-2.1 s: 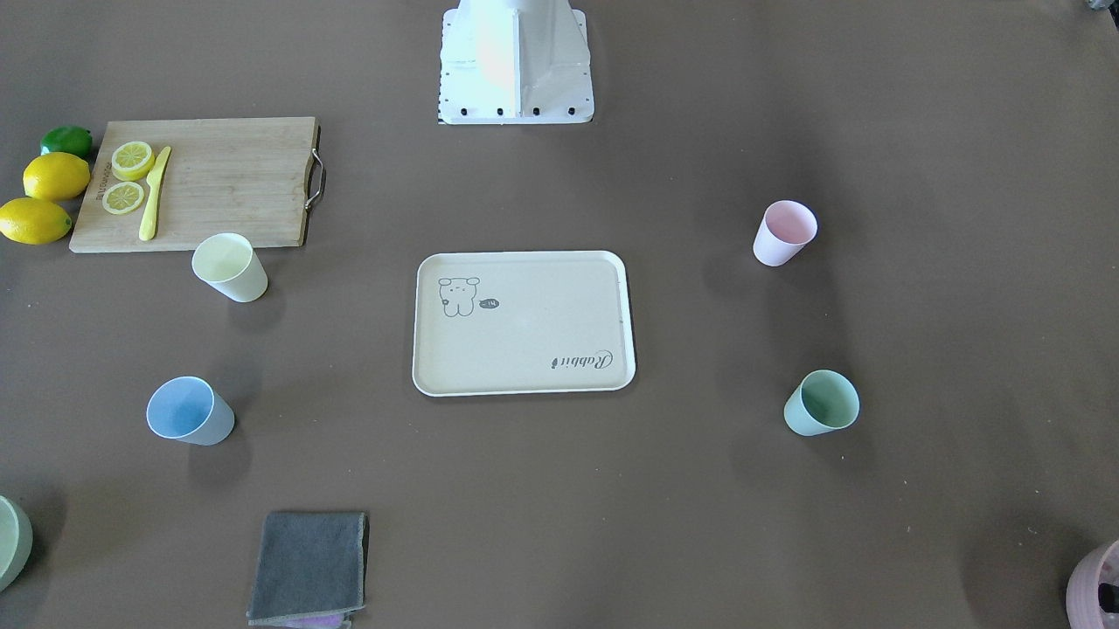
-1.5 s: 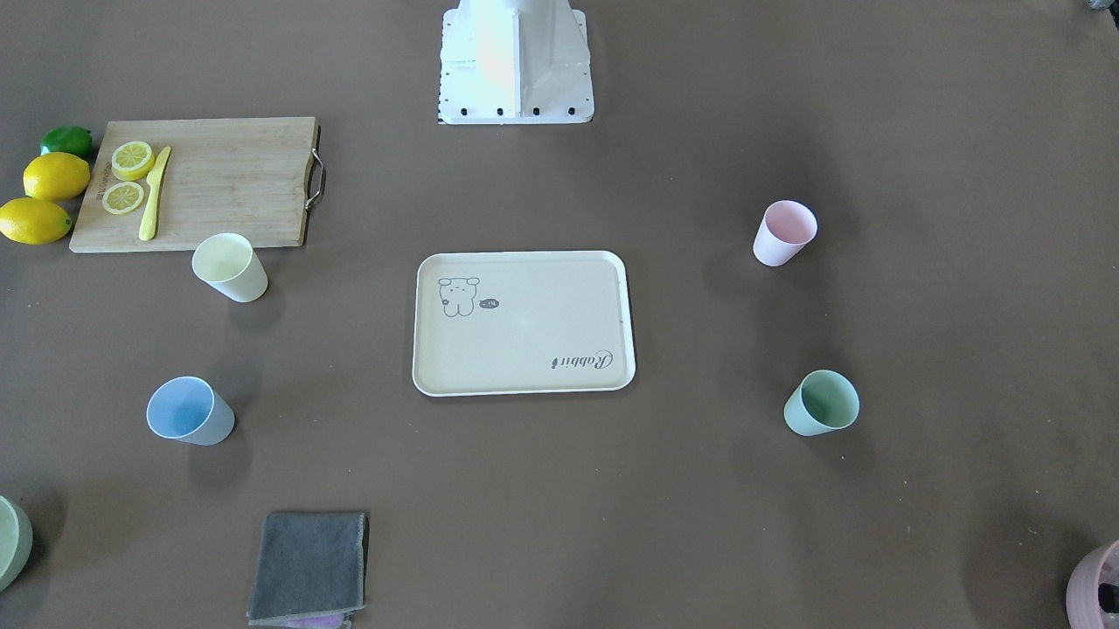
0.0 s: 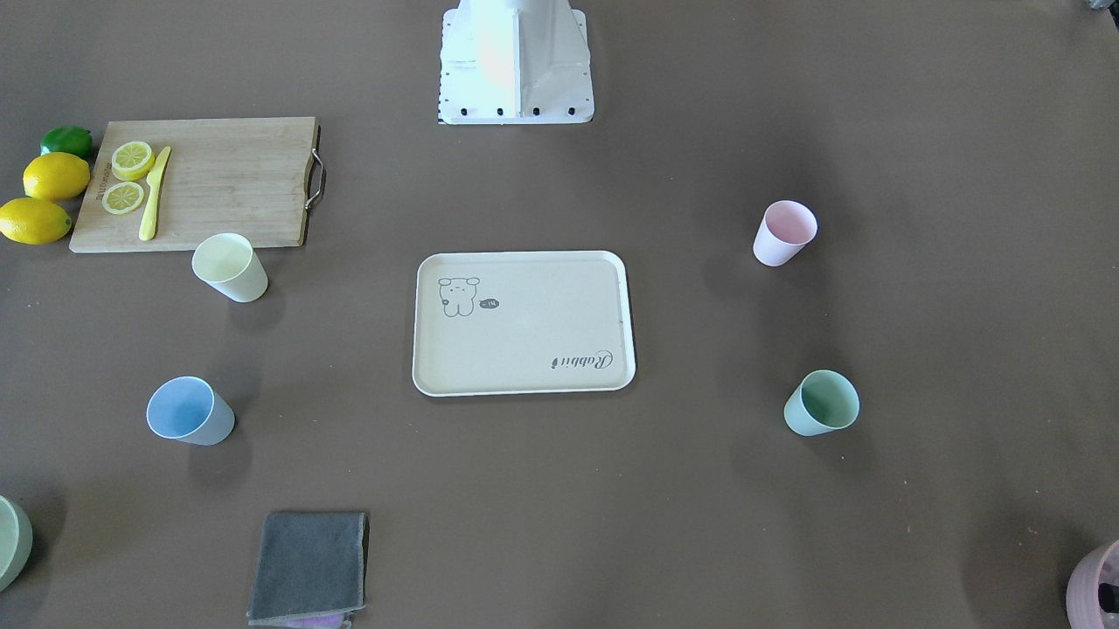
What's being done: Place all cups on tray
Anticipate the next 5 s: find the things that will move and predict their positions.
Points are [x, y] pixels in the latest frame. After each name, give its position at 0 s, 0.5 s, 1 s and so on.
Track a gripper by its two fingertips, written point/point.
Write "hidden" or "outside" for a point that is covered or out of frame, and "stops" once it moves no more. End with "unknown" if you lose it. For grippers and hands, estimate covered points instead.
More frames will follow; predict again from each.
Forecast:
pink cup: [783, 232] [783, 232] [783, 232] [783, 232] [783, 232] [783, 232] [777, 232] [771, 231] [765, 231] [705, 245] [641, 255]
robot's left gripper: outside outside outside outside/[1079, 296] [926, 300]/[869, 289] [850, 245]/[796, 235] [838, 226]/[789, 216] [823, 235]/[795, 230] [794, 234]/[792, 234] [735, 249]/[733, 249] [667, 261]/[666, 261]
robot's right gripper: outside outside outside outside [14, 332]/outside [38, 331]/outside [38, 331]/outside [37, 329]/outside stops

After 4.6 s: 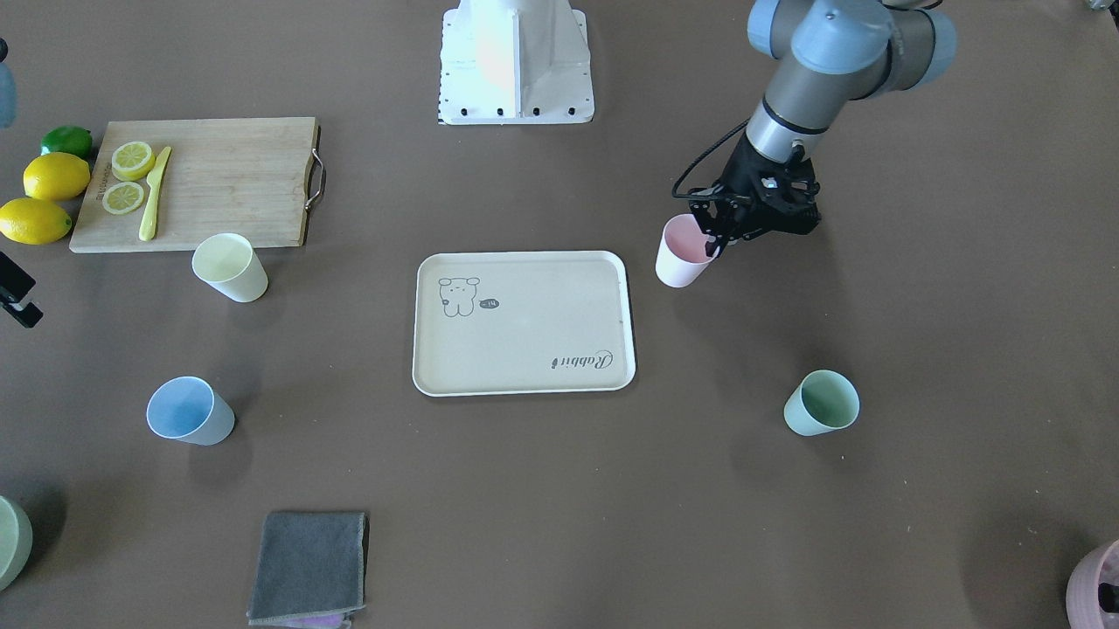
pink cup: [685, 250] [625, 258] [598, 259] stops
pale yellow cup: [229, 267] [229, 267] [229, 267] [229, 267] [229, 267] [229, 267] [229, 267] [229, 267] [298, 263] [369, 258] [439, 254]
robot's left gripper: [712, 254]/[711, 254] [653, 261]/[651, 260] [623, 258]/[621, 258] [626, 260]/[608, 259] [692, 270]/[627, 262] [797, 300]/[727, 288] [808, 304]/[737, 292] [808, 304]/[738, 292] [822, 307]/[750, 296] [892, 325]/[816, 311] [910, 326]/[832, 312]
robot's right gripper: [32, 322]/outside [32, 322]/outside [31, 321]/outside [35, 319]/outside [110, 288]/[49, 284] [202, 272]/[138, 264] [230, 261]/[168, 256] [219, 261]/[195, 259] [245, 262]/[243, 261] [366, 256]/[365, 256] [424, 247]/[422, 247]

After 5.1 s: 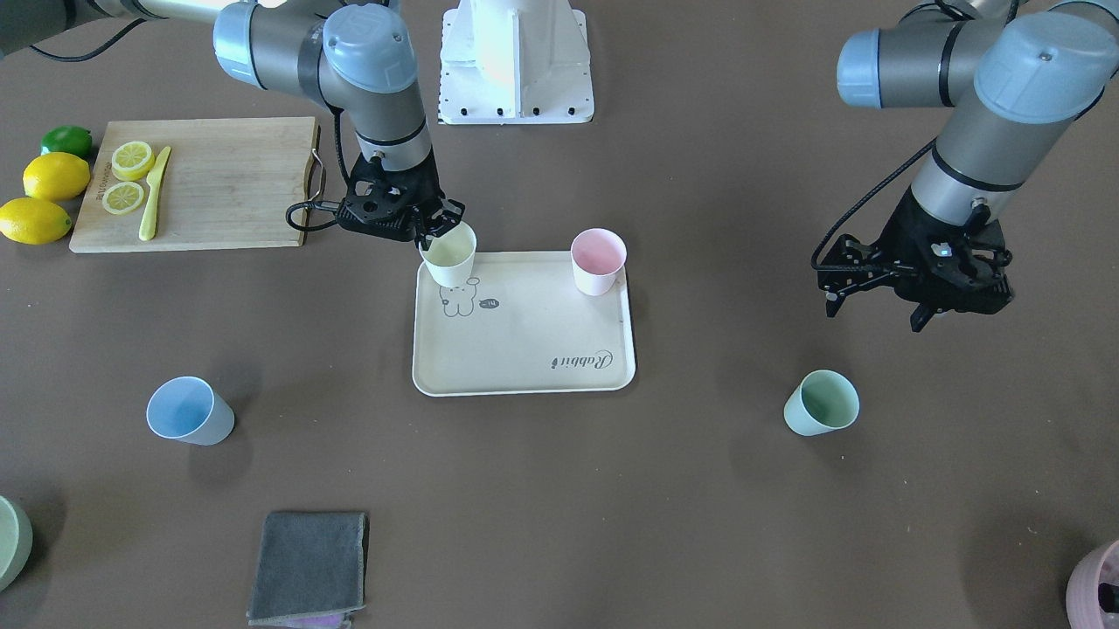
green cup: [822, 404] [822, 404] [822, 404] [822, 404] [822, 404] [813, 401] [772, 388] [732, 376] [685, 367] [639, 357] [600, 349]
robot's left gripper: [911, 326]/[833, 312] [912, 327]/[835, 313] [939, 336]/[859, 322] [961, 377]/[886, 362] [908, 406]/[840, 394] [857, 399]/[814, 391] [822, 398]/[820, 397] [756, 380]/[753, 380] [662, 350]/[660, 349] [628, 341]/[626, 341] [630, 340]/[613, 338]
robot's right gripper: [426, 246]/[424, 245] [435, 249]/[420, 246] [418, 264]/[351, 255] [277, 294]/[195, 292] [239, 287]/[155, 288] [235, 288]/[151, 289] [234, 288]/[150, 289] [230, 289]/[146, 289] [224, 290]/[141, 289] stops

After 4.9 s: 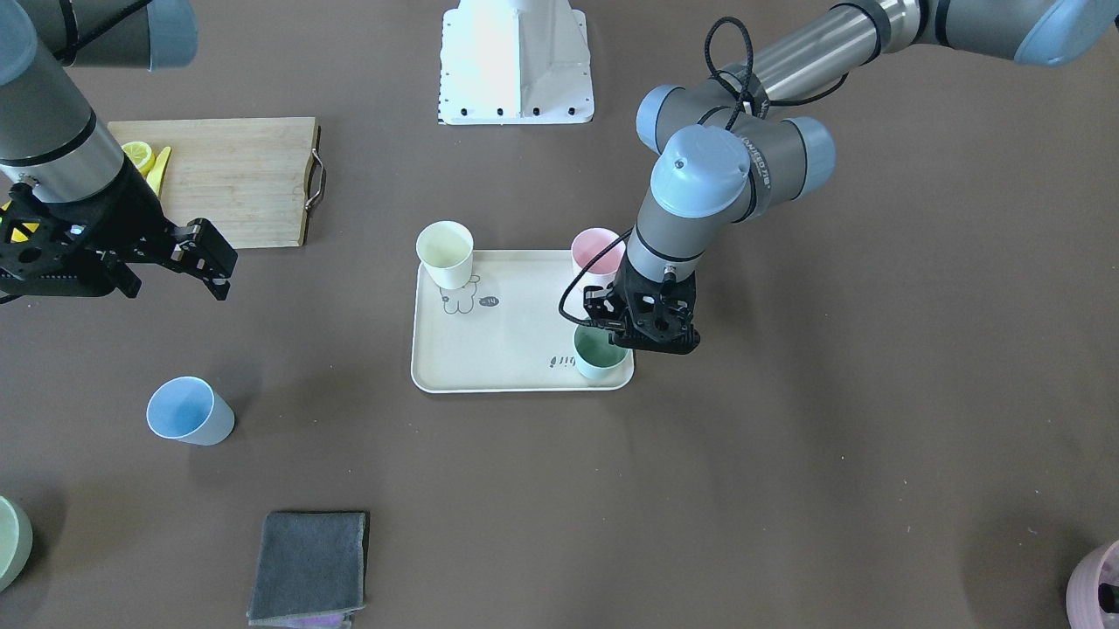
blue cup: [189, 411] [189, 411] [189, 411] [189, 411] [202, 404] [223, 394] [324, 346] [415, 308] [460, 301] [463, 309] [460, 318]
robot's left gripper: [628, 340]/[618, 339] [633, 337]/[607, 333] [756, 373]/[685, 359] [822, 385]/[750, 368] [825, 385]/[753, 369] [830, 389]/[757, 373] [836, 389]/[764, 373] [846, 381]/[775, 365] [848, 379]/[776, 363] [847, 379]/[775, 363] [862, 382]/[789, 366]
robot's right gripper: [222, 293]/[139, 290] [221, 294]/[139, 292] [198, 341]/[115, 341] [188, 405]/[113, 409] [188, 408]/[136, 407] [199, 393]/[197, 393] [277, 338]/[275, 337] [404, 295]/[402, 294] [443, 293]/[442, 293] [443, 311]/[432, 309] [433, 338]/[374, 329]

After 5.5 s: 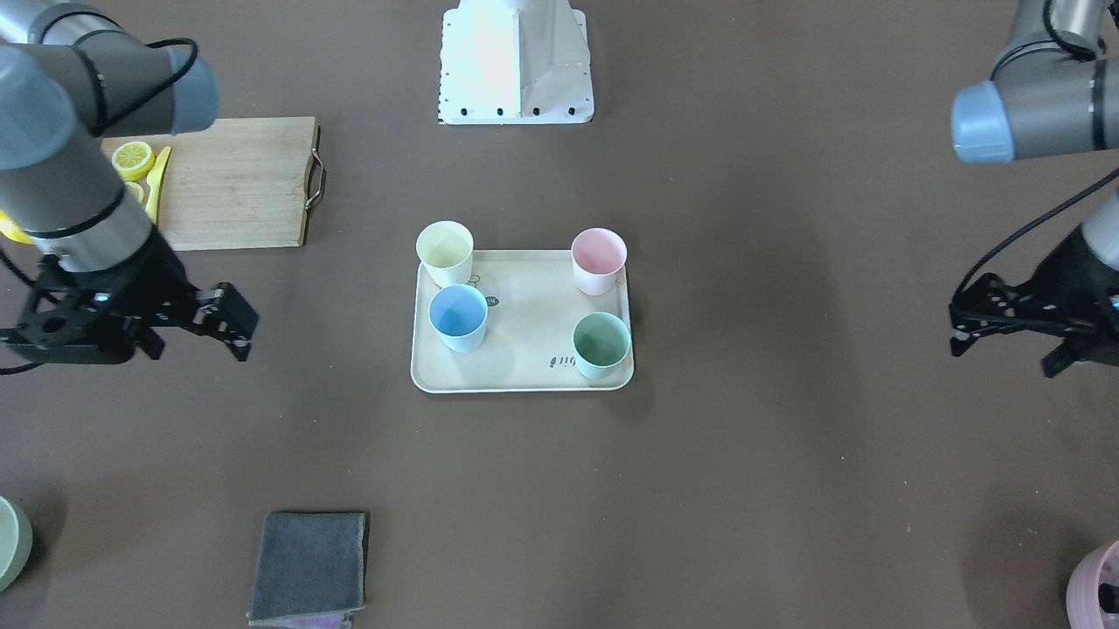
robot's left gripper: [1036, 370]/[952, 351] outside outside outside stops
robot's right gripper: [249, 354]/[170, 352] [10, 324]/outside outside outside outside outside outside outside stops

